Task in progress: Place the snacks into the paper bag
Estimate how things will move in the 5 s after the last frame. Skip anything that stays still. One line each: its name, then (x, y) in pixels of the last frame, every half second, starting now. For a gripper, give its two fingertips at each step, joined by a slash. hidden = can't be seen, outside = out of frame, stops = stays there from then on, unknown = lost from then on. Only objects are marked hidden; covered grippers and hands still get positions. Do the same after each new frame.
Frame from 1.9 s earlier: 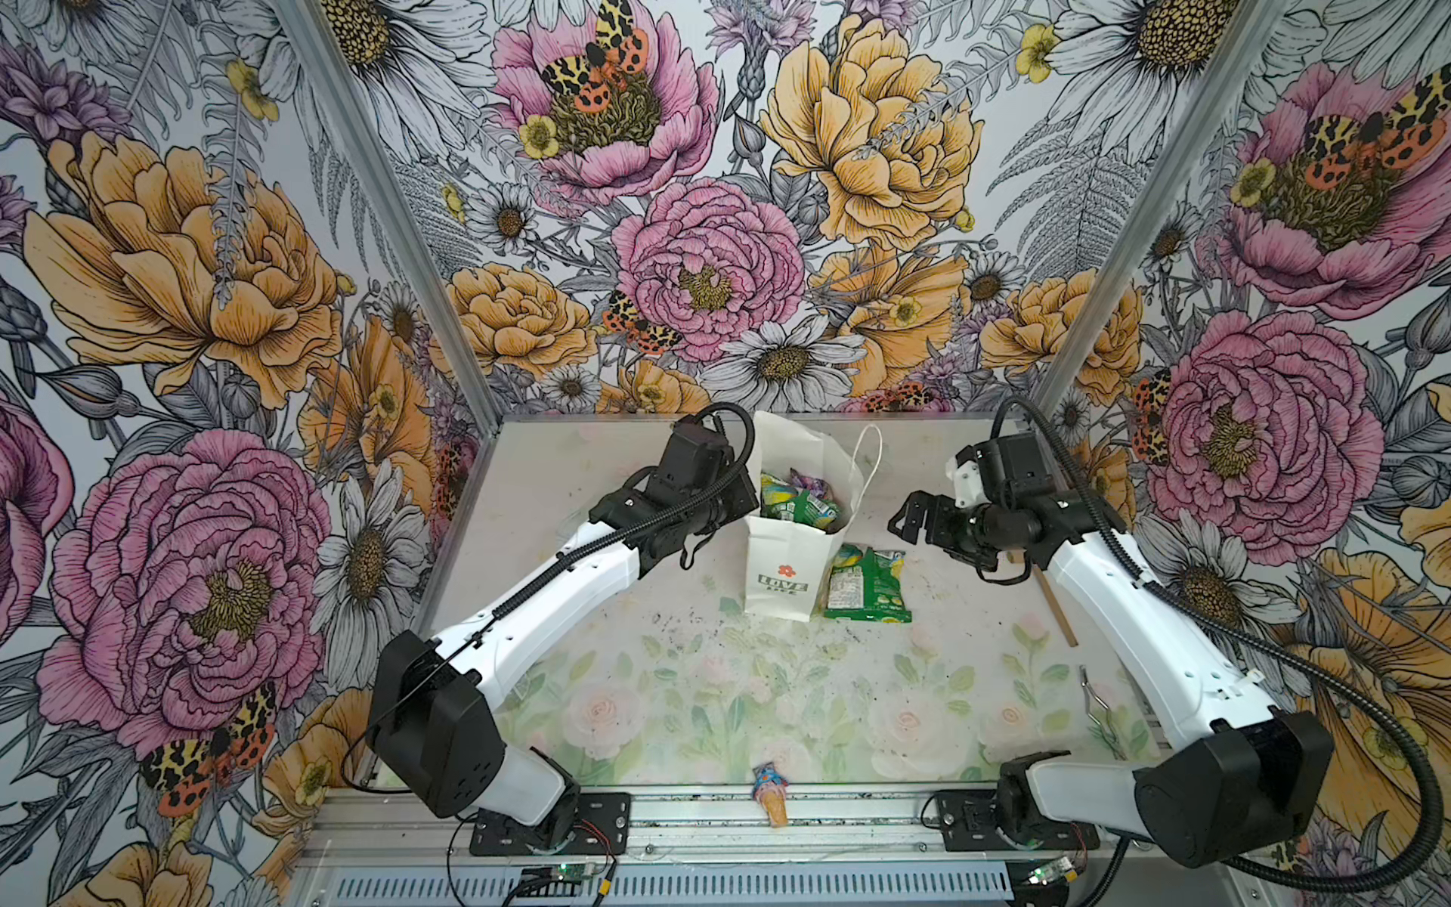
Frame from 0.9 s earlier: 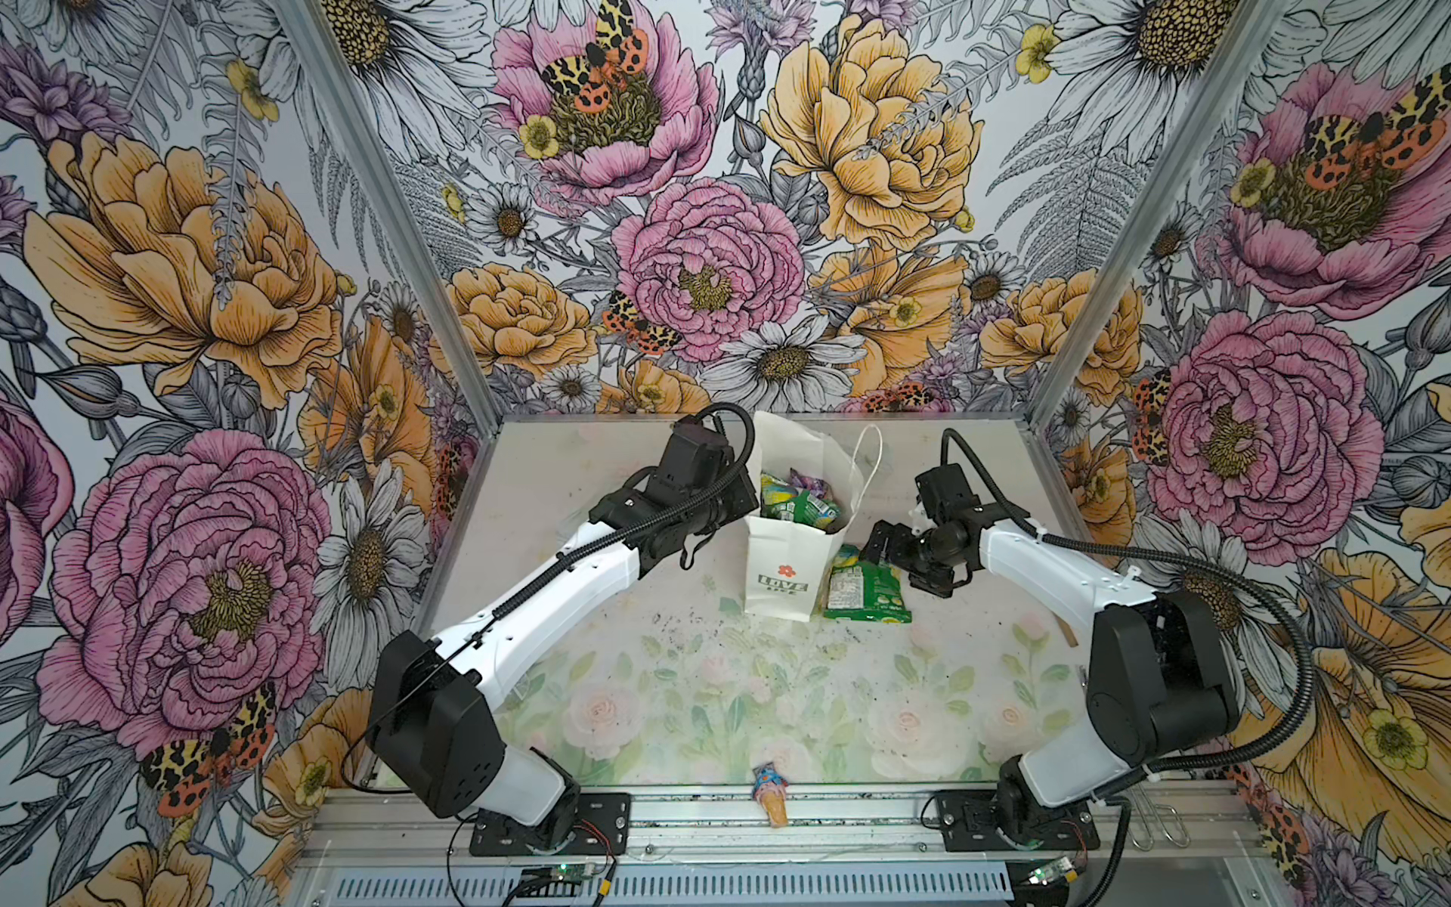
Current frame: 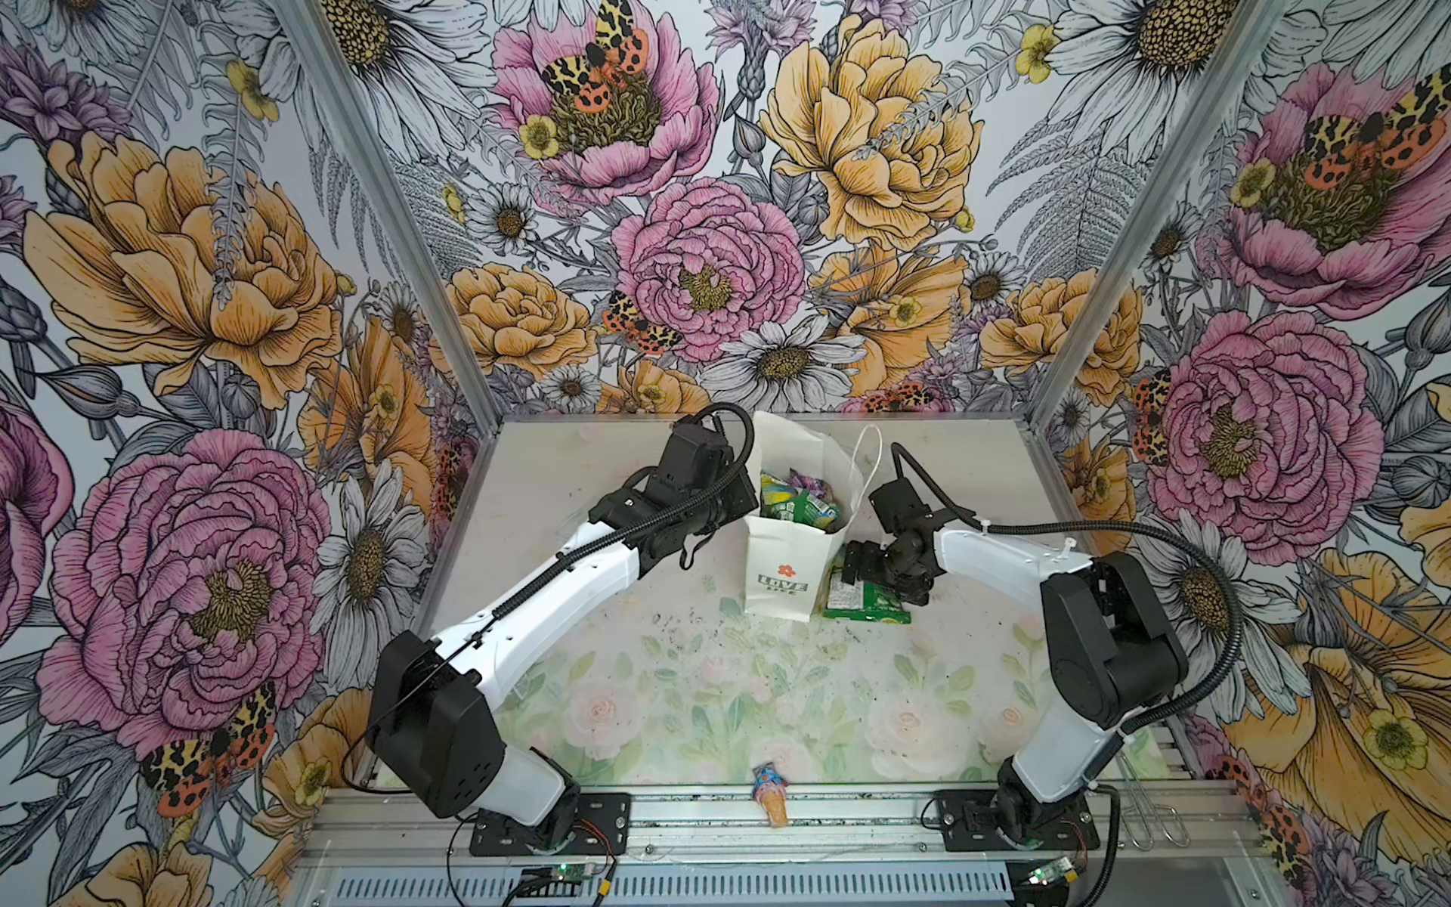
green snack packet: (868, 583) (868, 580) (868, 576) (892, 509) (910, 444) (850, 402) (805, 401) (799, 433) (792, 461) stops
robot's right gripper: (844, 579)/(893, 595) (851, 583)/(887, 594) (863, 580)/(877, 583) (888, 557)/(896, 559) (918, 444)/(925, 447) (859, 385)/(865, 386) (806, 407)/(813, 408) (805, 436)/(812, 438) (797, 464)/(804, 465) stops

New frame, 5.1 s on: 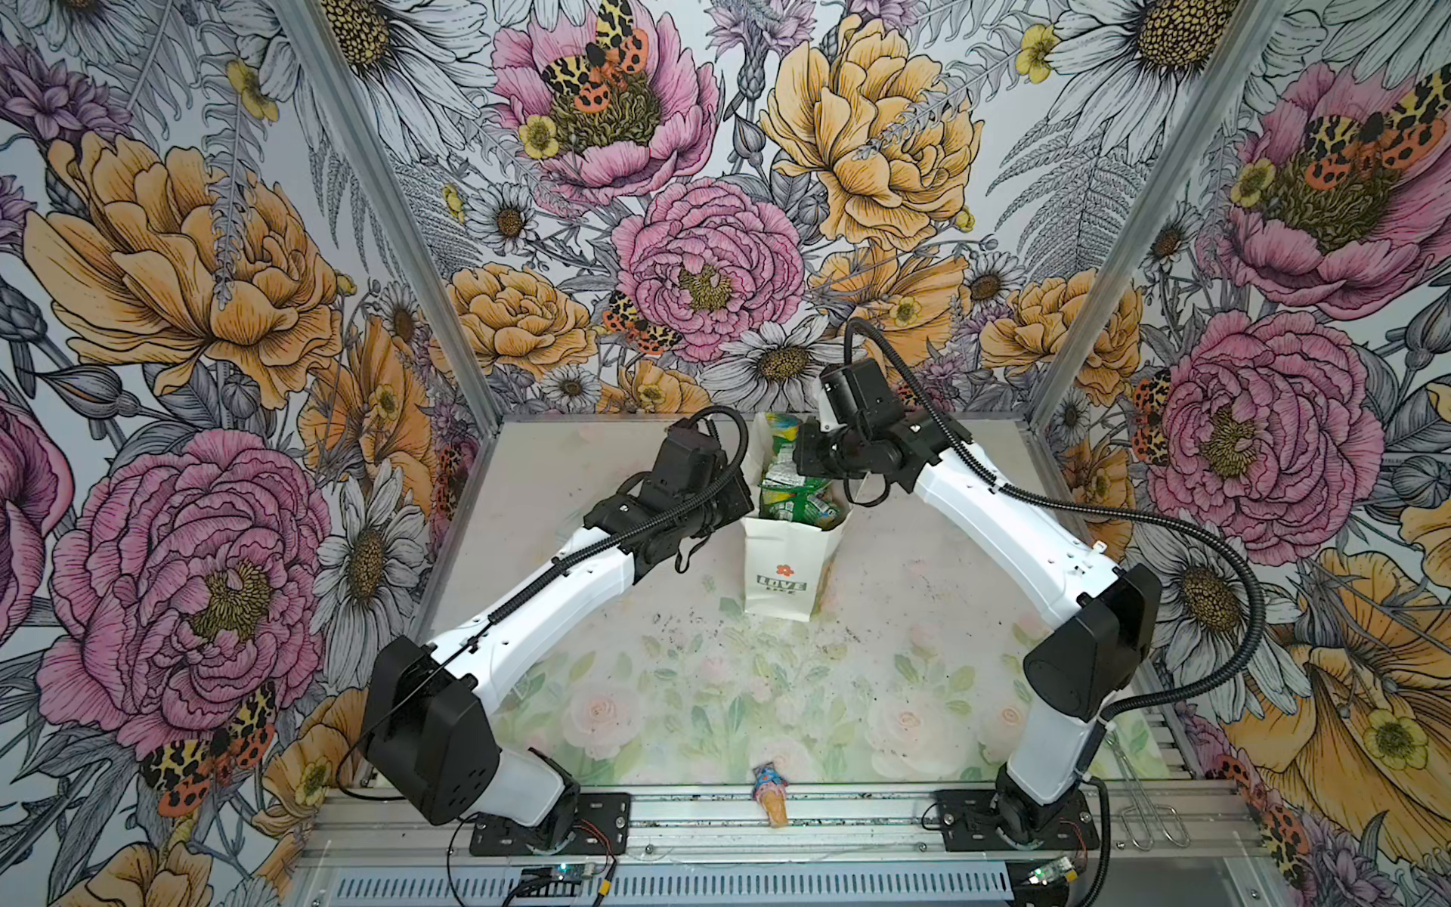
robot's right gripper: (798, 454)/(806, 455) (797, 453)/(805, 453) (791, 452)/(812, 455) (792, 446)/(820, 449) (787, 441)/(819, 446) (776, 467)/(807, 471) (781, 472)/(794, 473) (788, 444)/(802, 446) (795, 411)/(820, 416) (774, 441)/(804, 446) (785, 453)/(806, 456)

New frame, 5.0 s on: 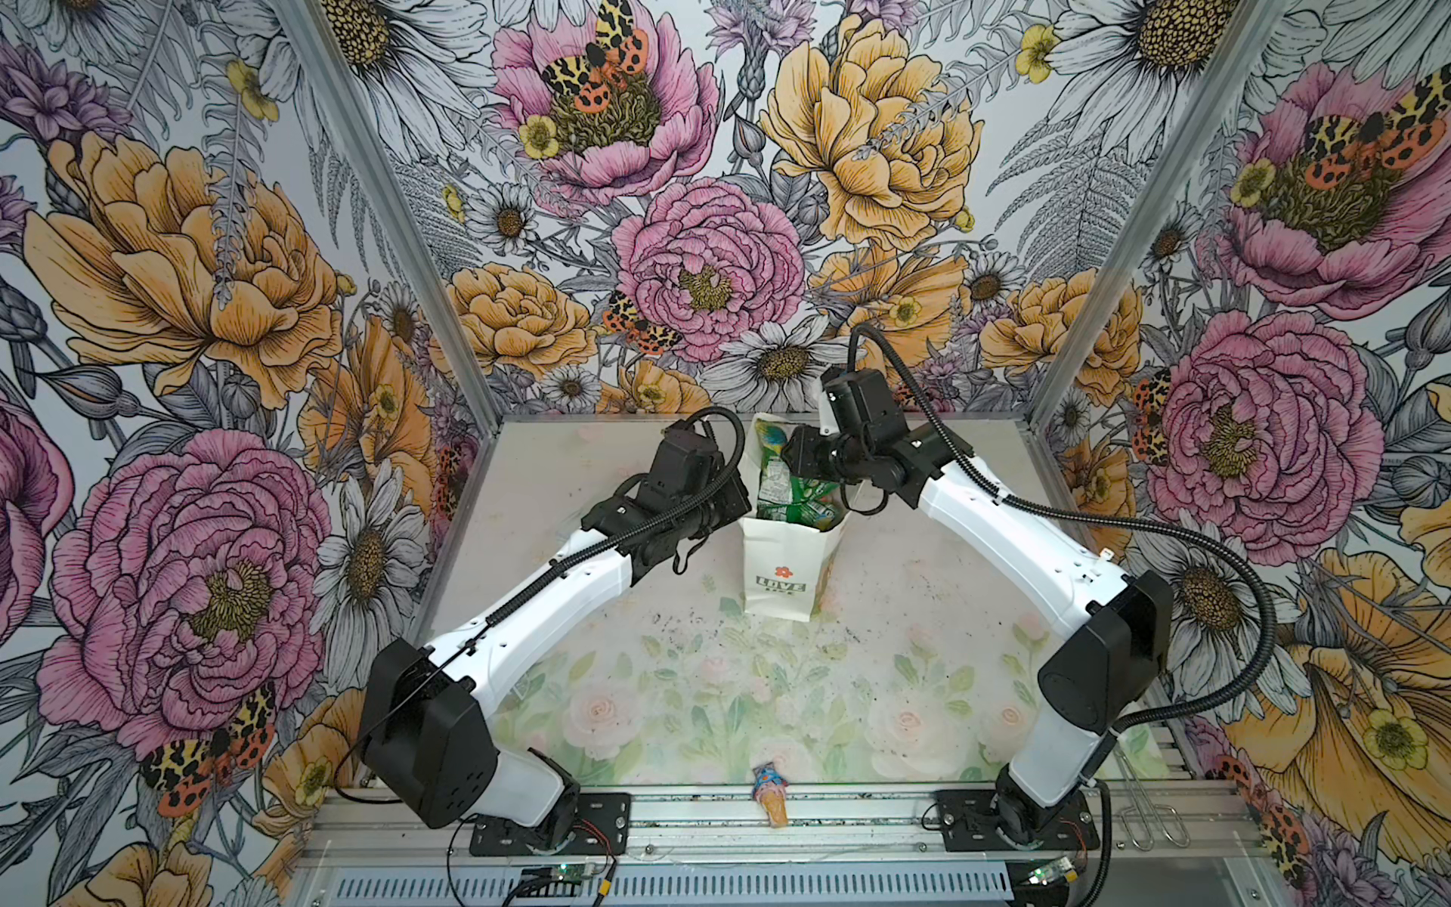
robot's left gripper: (745, 492)/(745, 492) (745, 492)/(745, 492) (744, 492)/(744, 492) (744, 492)/(744, 492) (744, 490)/(744, 490) (744, 490)/(744, 490) (731, 471)/(750, 461) (656, 463)/(711, 446) (525, 533)/(591, 513) (509, 566)/(573, 543) (502, 578)/(564, 555)
robot's right gripper: (785, 453)/(806, 456) (794, 457)/(798, 458) (810, 456)/(811, 456) (805, 470)/(806, 470) (795, 464)/(797, 464) (792, 463)/(807, 466) (797, 428)/(825, 433) (928, 414)/(965, 420) (956, 509)/(1002, 515) (950, 530)/(995, 535) (951, 528)/(996, 534)

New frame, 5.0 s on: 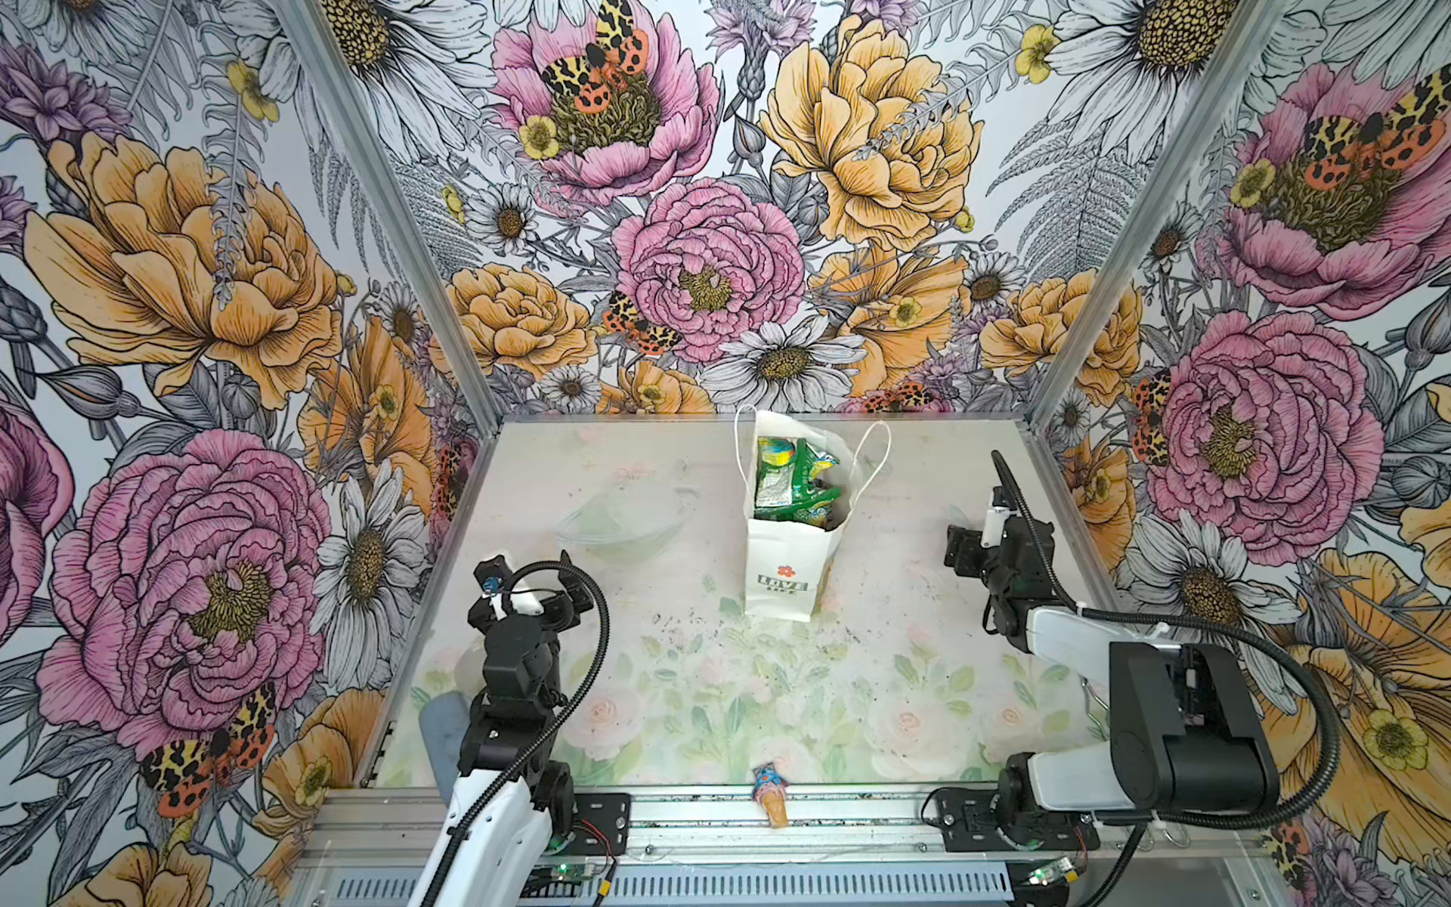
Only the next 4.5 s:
robot's left gripper: (502, 578)/(564, 555) (490, 585)/(552, 563) (517, 564)/(577, 552) (529, 547)/(587, 538) (537, 537)/(592, 529) stops

